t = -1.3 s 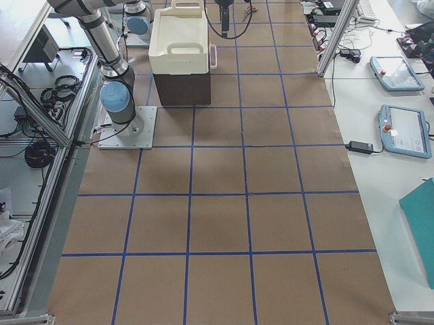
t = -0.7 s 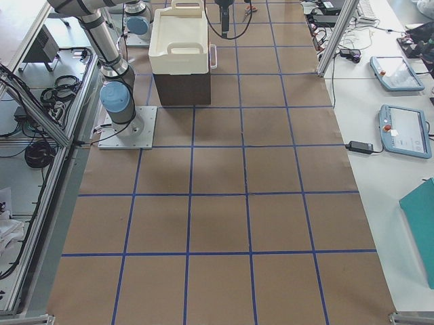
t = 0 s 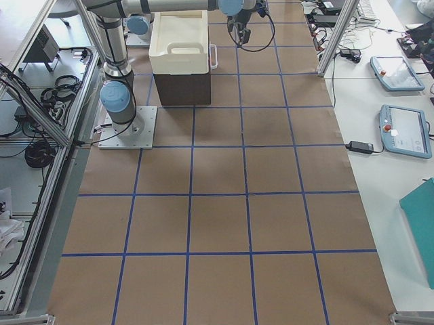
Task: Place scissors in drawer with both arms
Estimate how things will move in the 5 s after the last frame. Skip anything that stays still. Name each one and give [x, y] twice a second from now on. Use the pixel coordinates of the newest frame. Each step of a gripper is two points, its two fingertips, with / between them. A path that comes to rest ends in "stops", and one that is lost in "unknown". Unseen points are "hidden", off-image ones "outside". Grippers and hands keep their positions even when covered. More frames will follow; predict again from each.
wooden drawer with white handle: [193, 60] [193, 60] [193, 60] [193, 60] [193, 60] [193, 60] [193, 60] [193, 59] [197, 59] [202, 59] [209, 59]
robot's right gripper: [229, 32]/[237, 47] [229, 43]/[244, 53] [224, 52]/[240, 58] [222, 54]/[236, 59] [219, 56]/[232, 61] [216, 57]/[229, 62] [218, 56]/[231, 61] [216, 59]/[228, 63] [215, 62]/[227, 66] [221, 64]/[229, 66] [229, 62]/[234, 63]

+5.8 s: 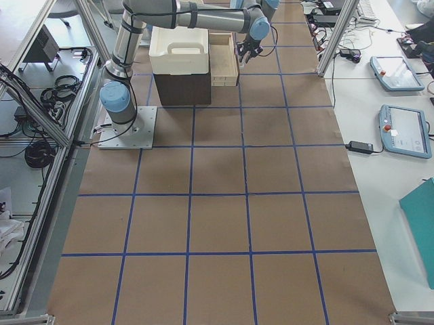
wooden drawer with white handle: [220, 60] [223, 60] [227, 60] [231, 61] stops
robot's left gripper: [256, 1]/outside [256, 9]/[245, 7] [256, 13]/[245, 11] [253, 15]/[248, 14] [252, 14]/[248, 13] [254, 7]/[250, 7] [254, 4]/[249, 4] [250, 4]/[245, 4] [247, 12]/[242, 12] [249, 24]/[243, 25] [243, 33]/[237, 34]
robot's right gripper: [240, 62]/[246, 63] [248, 64]/[253, 65] [253, 64]/[258, 64] [254, 63]/[260, 64] [253, 54]/[271, 57] [250, 46]/[265, 54] [238, 41]/[247, 53] [238, 40]/[243, 53] stops

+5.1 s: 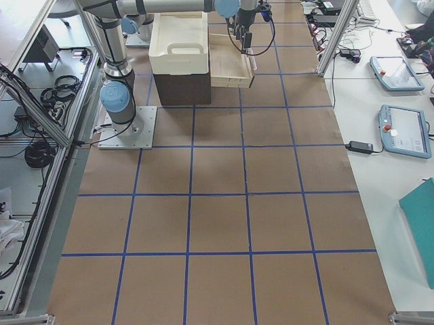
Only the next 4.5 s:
orange-handled scissors: [237, 37] [231, 44] [227, 50] [227, 53] [226, 56] stops
robot's left gripper: [242, 34]/[236, 35] [234, 44]/[228, 44] [228, 50]/[222, 50] [227, 54]/[221, 54] [234, 50]/[221, 51] [239, 32]/[223, 34] [241, 5]/[226, 9] outside outside outside
robot's right gripper: [238, 41]/[243, 54] [239, 41]/[243, 54] [239, 41]/[243, 54] [239, 40]/[243, 53] [239, 41]/[243, 54] [249, 45]/[254, 58] [262, 47]/[266, 59] [264, 48]/[266, 60] [254, 43]/[256, 56] [241, 44]/[243, 57]

